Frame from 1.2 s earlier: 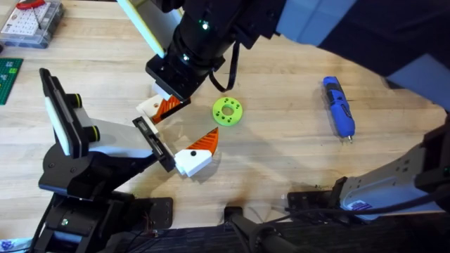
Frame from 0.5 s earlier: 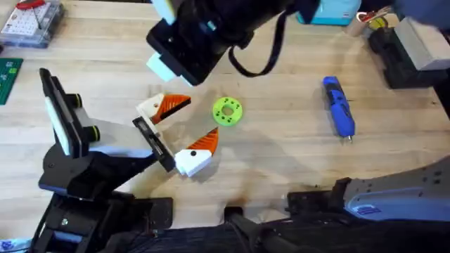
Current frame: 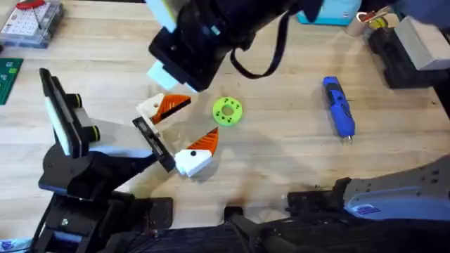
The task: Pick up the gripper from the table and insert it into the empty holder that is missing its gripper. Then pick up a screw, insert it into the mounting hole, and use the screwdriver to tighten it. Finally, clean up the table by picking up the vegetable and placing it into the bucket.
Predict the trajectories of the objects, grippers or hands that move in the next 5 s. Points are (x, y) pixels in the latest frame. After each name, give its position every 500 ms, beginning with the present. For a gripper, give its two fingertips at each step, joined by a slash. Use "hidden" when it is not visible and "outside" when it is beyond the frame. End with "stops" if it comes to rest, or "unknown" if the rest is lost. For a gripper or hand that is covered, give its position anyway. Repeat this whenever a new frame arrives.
right gripper: (179, 73)/(184, 76) (169, 89)/(174, 91) (168, 91)/(172, 94) (166, 96)/(170, 99) (163, 99)/(167, 102) (162, 101)/(166, 103) (160, 101)/(164, 104) stops

